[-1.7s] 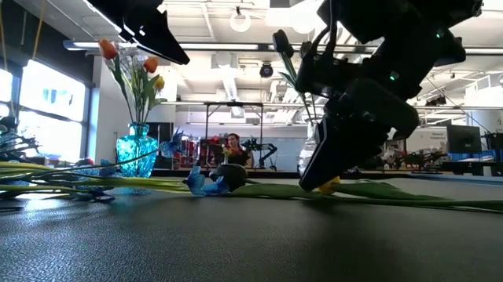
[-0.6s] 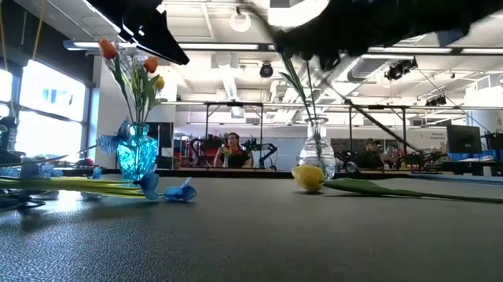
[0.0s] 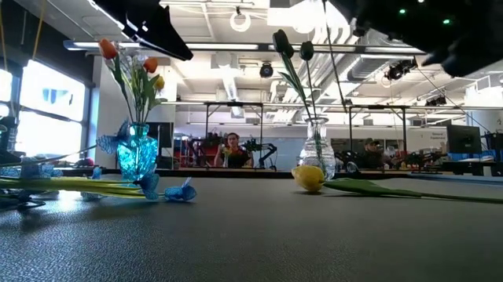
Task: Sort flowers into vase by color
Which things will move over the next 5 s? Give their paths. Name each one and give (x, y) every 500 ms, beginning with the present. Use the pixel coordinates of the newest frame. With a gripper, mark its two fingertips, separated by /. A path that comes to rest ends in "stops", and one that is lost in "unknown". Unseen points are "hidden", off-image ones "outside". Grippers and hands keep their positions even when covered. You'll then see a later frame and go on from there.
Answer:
dark tulip: (330, 39) (314, 47) (298, 54) (302, 61) (305, 81) (307, 92) stops
yellow tulip: (377, 187) (377, 187) (377, 187) (377, 187) (377, 187) (377, 187) (377, 187) (377, 187) (378, 187) (368, 172) (314, 103)
left gripper: (192, 56)/(187, 60) (192, 56)/(187, 60) (193, 56)/(188, 60) (193, 57)/(188, 60) (193, 57)/(188, 60) (193, 56)/(189, 60) (194, 55)/(189, 59) (195, 53)/(190, 57) (196, 52)/(191, 56) (199, 51)/(194, 55) (214, 44)/(209, 45)
right gripper: (322, 0)/(324, 0) (304, 17)/(306, 15) (286, 33)/(287, 30) (294, 39)/(296, 35) (297, 61)/(296, 56) (306, 69)/(310, 70) (325, 87)/(331, 93) (352, 139)/(357, 142) (367, 180)/(366, 178) (351, 173)/(347, 168) (274, 63)/(276, 58)

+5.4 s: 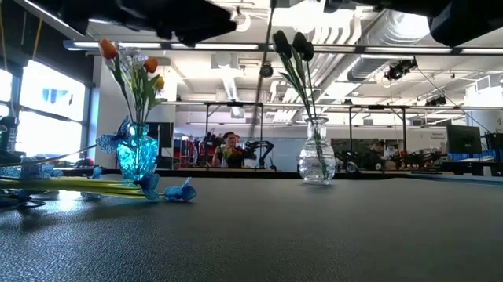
yellow tulip: (263, 59) (274, 59) (284, 59) (256, 56) (202, 52) (148, 47) (145, 61) (143, 75) (141, 87) (144, 89) (146, 92)
left gripper: (236, 26)/(229, 16) (259, 18)/(252, 12) (283, 11)/(275, 9) (261, 16)/(253, 17) (210, 30)/(201, 31) (158, 44)/(149, 45) (153, 54)/(145, 55) (148, 64)/(141, 65) (146, 70)/(139, 71) (152, 61)/(143, 63) (158, 52)/(148, 55)
right gripper: (272, 0)/(274, 0) (287, 0)/(294, 5) (302, 0)/(313, 10) (307, 0)/(320, 9) (305, 0)/(318, 5) (303, 0)/(316, 0) stops

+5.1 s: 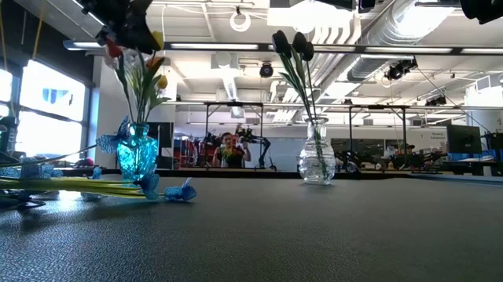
yellow tulip: (147, 92) (145, 84) (144, 76) (142, 74) (140, 95) stops
blue flower bunch: (79, 180) (79, 180) (79, 180) (79, 180) (79, 180) (79, 180) (79, 180) (79, 180) (79, 180) (79, 180) (123, 179)
left gripper: (160, 50)/(149, 53) (155, 39)/(145, 43) (150, 28)/(140, 32) (145, 18)/(136, 22) (144, 10)/(134, 15) (149, 4)/(145, 11) (121, 28)/(119, 34) (70, 50)/(62, 46) (30, 70)/(18, 66) outside outside
right gripper: (303, 0)/(316, 0) (300, 0)/(313, 0) (298, 0)/(309, 0) (296, 0)/(307, 0) (296, 0)/(307, 0) (296, 0)/(307, 0) (296, 0)/(307, 0) (290, 1)/(298, 6) (289, 3)/(296, 10) stops

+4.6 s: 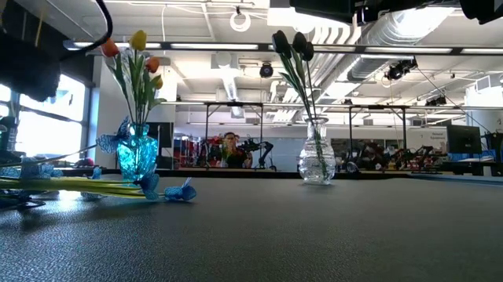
blue flower bunch: (79, 180) (134, 178) (189, 176) (217, 175) (222, 174) (220, 174) (221, 174) (226, 167) (226, 86) (223, 33) (222, 28)
left gripper: outside outside (209, 143)/(201, 147) (213, 142)/(205, 146) (172, 142)/(173, 144) (97, 165)/(114, 163) (100, 189)/(114, 187) (125, 182)/(134, 180) (182, 106)/(183, 106) (221, 43)/(217, 44) (233, 14)/(229, 14)
right gripper: (289, 4)/(296, 11) (289, 5)/(296, 12) (289, 5)/(296, 13) (289, 7)/(296, 15) (289, 8)/(297, 16) (308, 9)/(314, 14) outside (353, 13)/(356, 18) (343, 44)/(347, 49) (307, 43)/(311, 46) (257, 7)/(263, 8)

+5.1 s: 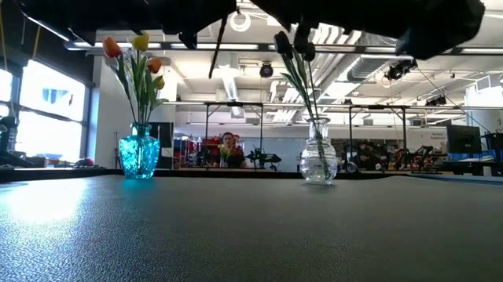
dark tulip: (310, 96) (310, 96) (310, 96) (310, 96) (310, 96) (310, 96) (310, 96) (310, 96) (309, 97) (316, 85) (318, 84)
blue flower bunch: (222, 27) (240, 31) (234, 33) (233, 39) (233, 39) (244, 35) (255, 31) (317, 39) (320, 51) (324, 63) (325, 67)
left gripper: (236, 8)/(232, 8) (240, 14)/(236, 13) (239, 27)/(236, 24) (243, 42)/(239, 39) (243, 42)/(239, 39) (240, 52)/(237, 46) (237, 63)/(235, 53) (233, 71)/(232, 63) stops
right gripper: (248, 0)/(253, 0) (224, 0)/(229, 0) (237, 10)/(242, 8) (228, 17)/(234, 19) (216, 9)/(221, 21) (229, 9)/(233, 13) (241, 8)/(244, 5) (310, 33)/(312, 30) (307, 72)/(310, 69) (313, 88)/(314, 84) (313, 92)/(314, 89)

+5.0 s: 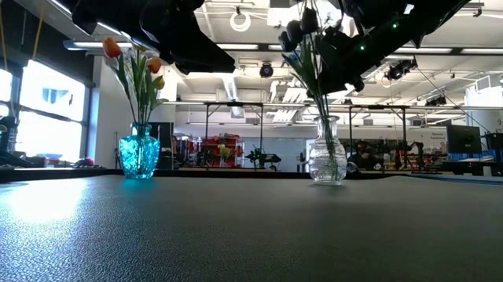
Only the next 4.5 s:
dark tulip: (318, 84) (325, 80) stops
blue flower bunch: (325, 67) (330, 69) (331, 69) (333, 69) (335, 69) (339, 68) (340, 67) (346, 67) stops
right gripper: (313, 92)/(314, 89) (317, 92)/(319, 88) (323, 76)/(325, 78) (328, 61)/(330, 69) (337, 39)/(338, 54) (347, 10)/(348, 27) (346, 6)/(352, 23) outside outside (385, 53)/(382, 31)

